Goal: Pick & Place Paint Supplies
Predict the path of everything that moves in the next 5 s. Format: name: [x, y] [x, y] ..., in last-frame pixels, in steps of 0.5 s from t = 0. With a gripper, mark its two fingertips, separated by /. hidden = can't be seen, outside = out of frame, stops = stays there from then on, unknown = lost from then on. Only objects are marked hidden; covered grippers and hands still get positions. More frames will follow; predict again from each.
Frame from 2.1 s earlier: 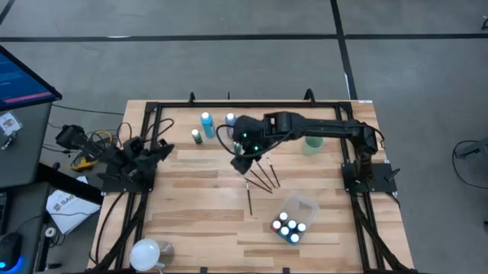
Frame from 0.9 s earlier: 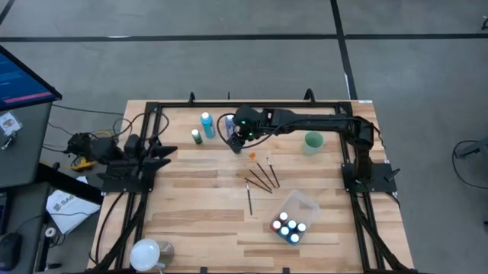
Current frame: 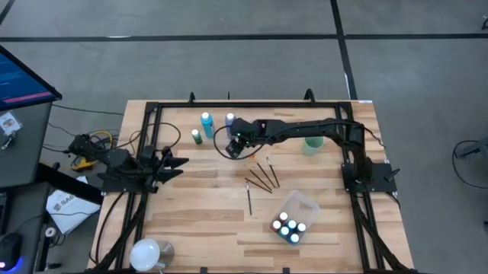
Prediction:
small dark green paint bottle: [238, 148] [238, 148] hidden hidden hidden hidden [300, 219] stops
robot's left gripper: [185, 165]/[183, 170] [185, 167]/[183, 173] [185, 182]/[181, 188] [185, 181]/[181, 187] [188, 183]/[184, 190] [188, 180]/[185, 186] stops
robot's right gripper: [232, 143]/[239, 136] [234, 144]/[240, 138] [237, 143]/[240, 140] [255, 155]/[259, 152] [284, 182]/[289, 178] [303, 197]/[308, 194] [302, 205]/[307, 202] [302, 211]/[306, 207] [302, 217]/[305, 212] [302, 217]/[305, 213] [299, 222]/[303, 215]

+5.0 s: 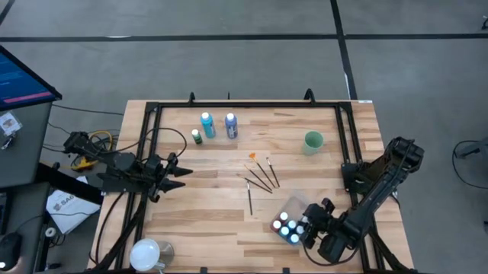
large blue paint bottle: [231, 126] [231, 126] [231, 126] [231, 126] [231, 126] [231, 126] [231, 126] [231, 126] [231, 126] [230, 124] [247, 119]
robot's right gripper: [299, 222]/[303, 215] [299, 227]/[305, 217] [299, 224]/[305, 214] [289, 201]/[295, 191] [260, 160]/[267, 151] [230, 142]/[237, 134] [227, 118]/[237, 109] [225, 120]/[235, 113] [228, 121]/[234, 116] [230, 119]/[233, 117] [245, 108]/[249, 105]

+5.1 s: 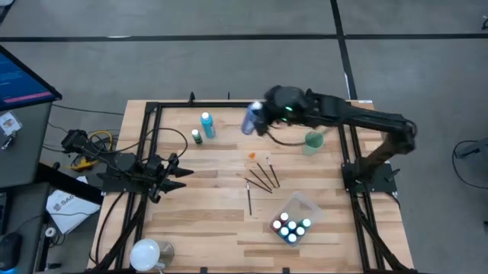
large blue paint bottle: [251, 118] [290, 156] [305, 186] [313, 200] [316, 200] [316, 202] stops
robot's right gripper: [254, 111]/[258, 108] [297, 146]/[301, 143] [309, 178]/[312, 175] [318, 192]/[321, 189] [320, 193]/[323, 190] [319, 196]/[322, 193] [318, 199]/[321, 195] [315, 203]/[318, 200] [314, 205]/[317, 201] [313, 204]/[319, 199] [313, 202]/[322, 193]

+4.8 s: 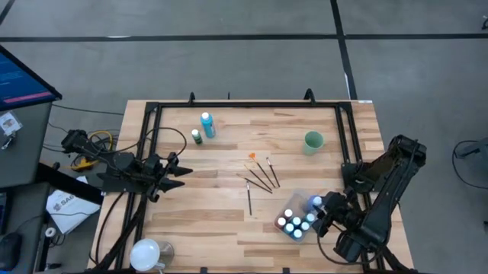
large turquoise paint bottle: [207, 126] [207, 126] [207, 126] [207, 126] [207, 126] [207, 126] [207, 126] [207, 123] [230, 109] [282, 135] [296, 169]
robot's right gripper: [313, 205]/[320, 198] [307, 187]/[316, 176] [262, 144]/[270, 133] [224, 125]/[231, 114] [204, 124]/[211, 113] [199, 120]/[206, 111] [202, 120]/[207, 114] [204, 116]/[207, 112] [229, 99]/[231, 95] [286, 122]/[289, 117] [298, 161]/[302, 156]

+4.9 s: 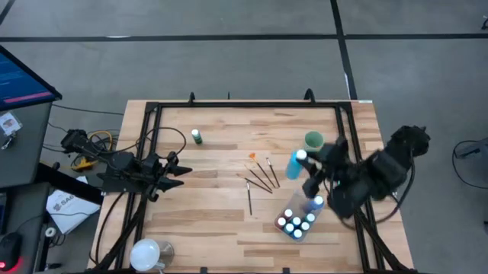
large turquoise paint bottle: [296, 164] [299, 186] [302, 186] [303, 189] [303, 191] [303, 196] stops
robot's right gripper: [298, 155]/[302, 150] [301, 177]/[305, 174] [304, 179]/[308, 176] [304, 182]/[308, 179] [304, 184]/[309, 181] [301, 183]/[310, 177] [267, 151]/[276, 139] [224, 121]/[231, 109] [200, 123]/[207, 113] [189, 126]/[196, 114] [184, 127]/[191, 115]

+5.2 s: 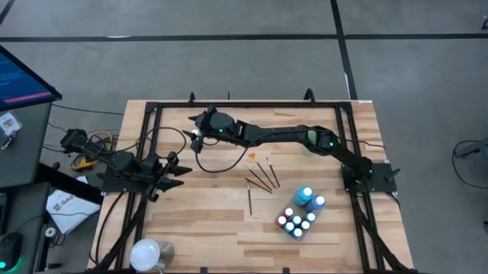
small green paint bottle: [197, 137] [197, 137] [197, 137] [197, 137] [198, 133] [200, 123] [202, 112] [230, 129] [264, 153] [277, 175] [282, 183]
robot's right gripper: [184, 130]/[190, 118] [186, 138]/[192, 127] [189, 133]/[195, 123] [191, 138]/[197, 128] [192, 134]/[196, 128] [194, 134]/[196, 132] [194, 116]/[197, 112] [225, 91]/[228, 86] [258, 150]/[258, 144] [272, 174]/[272, 168] [282, 189]/[282, 183]

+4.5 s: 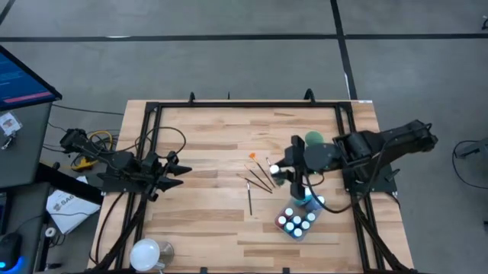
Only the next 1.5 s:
small green paint bottle: [277, 175] [282, 183] [286, 191] [291, 199]
robot's right gripper: [272, 174]/[272, 168] [282, 189]/[282, 183] [287, 198]/[286, 193] [287, 200]/[286, 195]

